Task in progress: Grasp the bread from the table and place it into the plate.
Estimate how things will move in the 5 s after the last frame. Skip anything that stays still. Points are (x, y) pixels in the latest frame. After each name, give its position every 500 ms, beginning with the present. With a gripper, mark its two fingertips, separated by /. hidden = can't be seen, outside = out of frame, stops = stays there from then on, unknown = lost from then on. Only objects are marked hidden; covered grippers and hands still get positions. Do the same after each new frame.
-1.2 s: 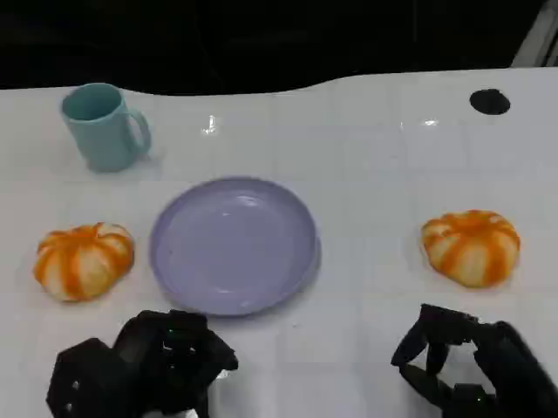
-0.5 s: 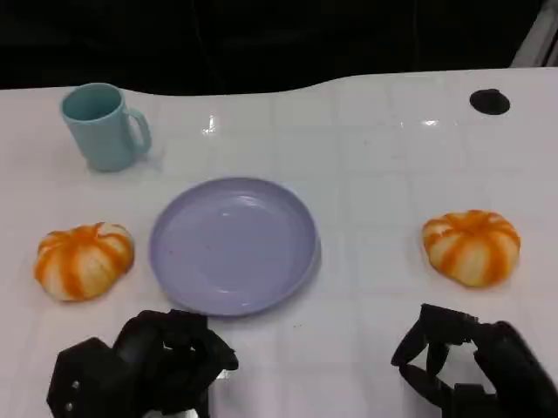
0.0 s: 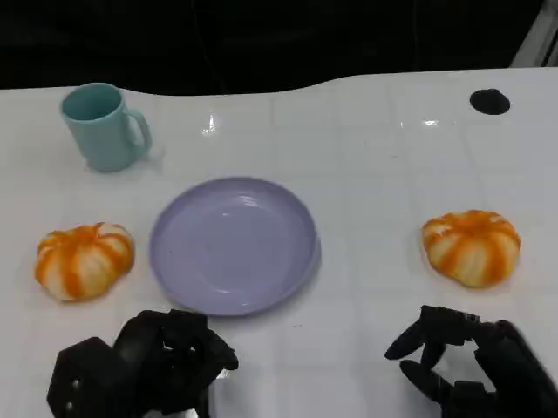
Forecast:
orange-striped round bread: (472, 248) (472, 248) (472, 248) (472, 248) (472, 248) (472, 248) (471, 248) (470, 245) (471, 242) (465, 235) (425, 216)
right black three-fingered gripper: (401, 363)/(386, 356) (407, 340)/(385, 310) (428, 320)/(412, 248) (446, 307)/(432, 208) (452, 305)/(430, 210) (459, 302)/(428, 212) (461, 300)/(427, 215) (455, 285)/(428, 223) (451, 277)/(433, 234) (443, 272)/(430, 235) (405, 254)/(393, 219)

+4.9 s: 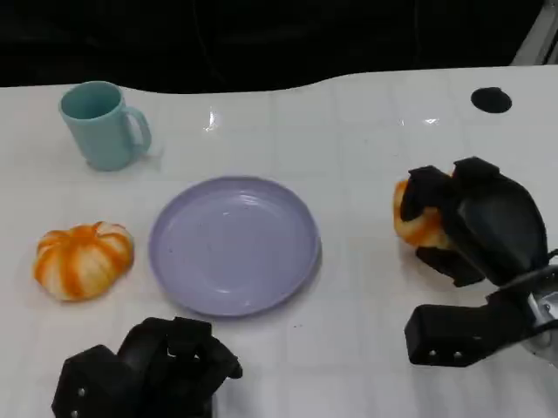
orange-striped round bread: (438, 215) (374, 217) (310, 220) (265, 226) (247, 247) (235, 268) stops
left black three-fingered gripper: (222, 383)/(240, 374) (225, 384)/(243, 375) (228, 384)/(246, 375) (232, 384)/(249, 376) (234, 385)/(252, 376) (235, 385)/(252, 376) (234, 384)/(252, 375) (235, 384)/(252, 374) (235, 384)/(253, 374) (234, 386)/(252, 377) (233, 389)/(250, 380)
right black three-fingered gripper: (417, 253)/(405, 218) (358, 258)/(344, 224) (300, 263)/(283, 231) (258, 270)/(232, 234) (239, 275)/(201, 212) (235, 278)/(195, 187) (264, 293)/(225, 197) (313, 317)/(279, 213) (361, 324)/(333, 255) (389, 335)/(367, 303) (406, 359)/(391, 346)

